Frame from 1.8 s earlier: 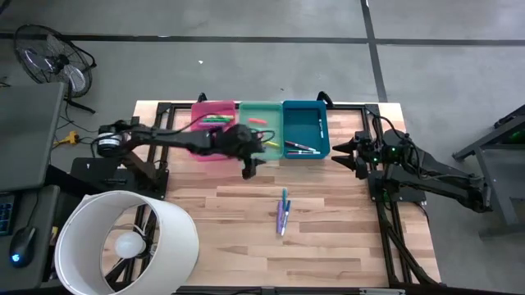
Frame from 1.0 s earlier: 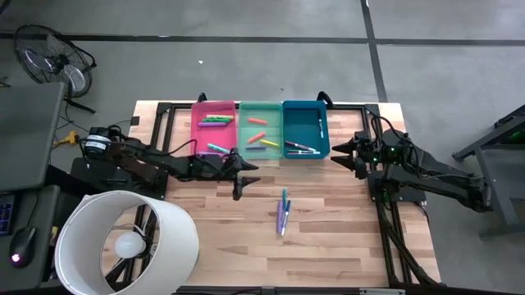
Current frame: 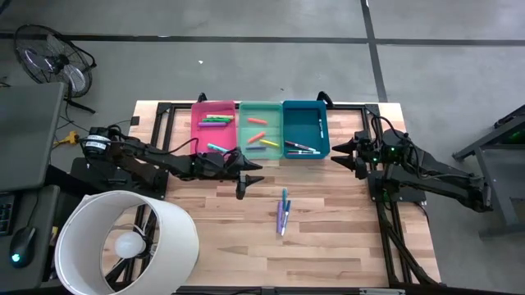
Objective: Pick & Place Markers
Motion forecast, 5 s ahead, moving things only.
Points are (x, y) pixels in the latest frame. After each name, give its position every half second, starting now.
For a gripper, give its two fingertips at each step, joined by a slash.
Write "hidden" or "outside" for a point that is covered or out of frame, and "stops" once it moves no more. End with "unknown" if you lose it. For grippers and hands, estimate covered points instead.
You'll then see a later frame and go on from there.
robot's right gripper: (330, 158)/(331, 149) (330, 158)/(331, 149) (331, 161)/(330, 153) (326, 170)/(327, 161) (312, 179)/(319, 172) (297, 194)/(307, 188) (288, 207)/(298, 201) (279, 229)/(288, 222) (277, 213)/(290, 208) (273, 213)/(286, 212) (270, 216)/(284, 215)

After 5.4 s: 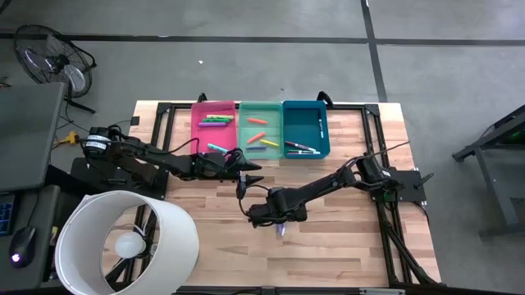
purple highlighter: (280, 217) (280, 217) (280, 217) hidden hidden hidden hidden hidden hidden (290, 195) (290, 177)
blue and white marker: (285, 218) (285, 218) (287, 218) (292, 218) (297, 217) (303, 217) (310, 216) (316, 215) (322, 213) hidden (328, 214)
robot's right gripper: (270, 217)/(283, 216) (269, 218)/(282, 217) (273, 224)/(286, 223) (277, 222)/(290, 221) (281, 224)/(294, 221) (282, 223)/(290, 220) (284, 222)/(287, 221) (285, 227)/(288, 225) (292, 224)/(295, 223) (296, 210)/(298, 209) (291, 181)/(293, 178)

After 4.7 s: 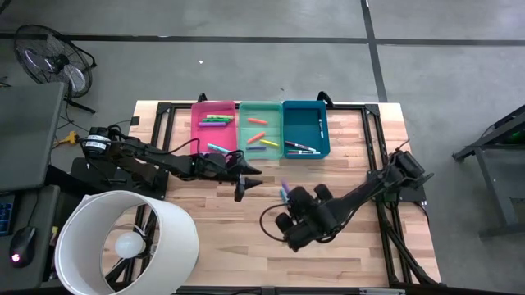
purple highlighter: (290, 195) (289, 169) (285, 164) (281, 159) (279, 157) (274, 153) (274, 152) (271, 144) (261, 134) (247, 125) hidden
robot's left gripper: (262, 172)/(264, 181) (269, 168)/(269, 176) (281, 154)/(281, 165) (282, 153)/(282, 164) (282, 149)/(282, 160) (282, 151)/(282, 155) (282, 151)/(282, 154) (281, 149)/(282, 152) (271, 132)/(272, 135) (235, 126)/(237, 129) (219, 131)/(220, 133)
robot's right gripper: (292, 201)/(295, 198) (290, 169)/(292, 166) (285, 162)/(287, 159) (282, 163)/(284, 160) (280, 164)/(282, 160) (277, 162)/(279, 159) (277, 163)/(279, 160) (271, 174)/(280, 156) (305, 156)/(320, 139) (322, 152)/(338, 136) (317, 166)/(333, 154)

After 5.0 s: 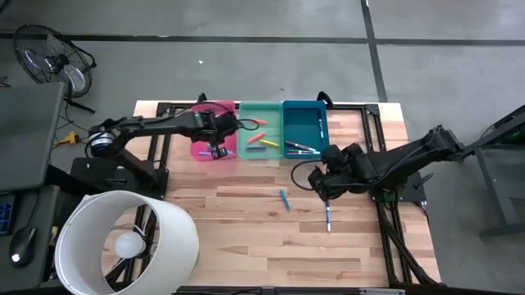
robot's left gripper: (219, 131)/(220, 133) (215, 134)/(215, 137) (218, 133)/(218, 137) (214, 133)/(214, 139) (223, 128)/(225, 134) (244, 130)/(245, 136) (246, 145)/(247, 152) (231, 151)/(232, 157) (211, 150)/(212, 156) (198, 152)/(199, 157) (204, 163)/(204, 169)
robot's right gripper: (317, 166)/(333, 154) (312, 172)/(329, 160) (311, 173)/(327, 162) (311, 174)/(327, 163) (311, 175)/(328, 164) (312, 176)/(328, 164) (311, 176)/(327, 164) (310, 175)/(326, 164) (310, 175)/(326, 164) (306, 176)/(323, 166) (287, 184)/(303, 174)

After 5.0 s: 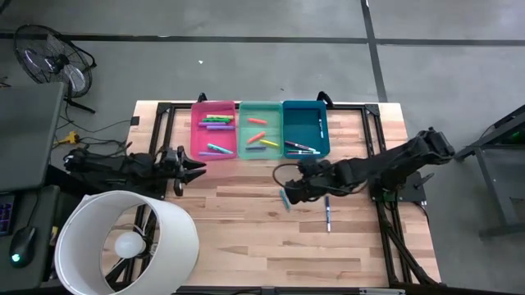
robot's right gripper: (287, 184)/(303, 174) (272, 185)/(287, 175) (278, 185)/(295, 176) (274, 194)/(290, 183) (274, 201)/(289, 191) (276, 212)/(290, 202) (278, 211)/(289, 203) (281, 209)/(288, 205) (284, 208)/(286, 207) (283, 208)/(284, 207) (276, 202)/(277, 201)

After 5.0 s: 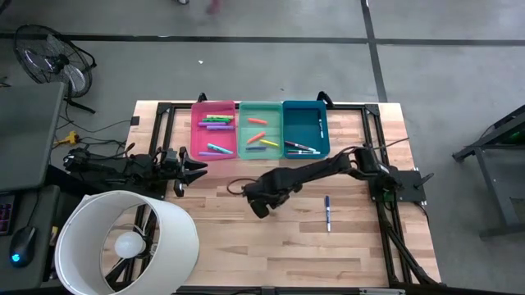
robot's right gripper: (276, 202)/(277, 201) (270, 176)/(271, 176) (269, 140)/(269, 139) (268, 125)/(268, 124) (269, 136)/(269, 134) (268, 140)/(268, 135) (271, 144)/(277, 134) (276, 140)/(287, 133) (298, 162)/(310, 154) (315, 190)/(327, 181) (322, 209)/(336, 206)

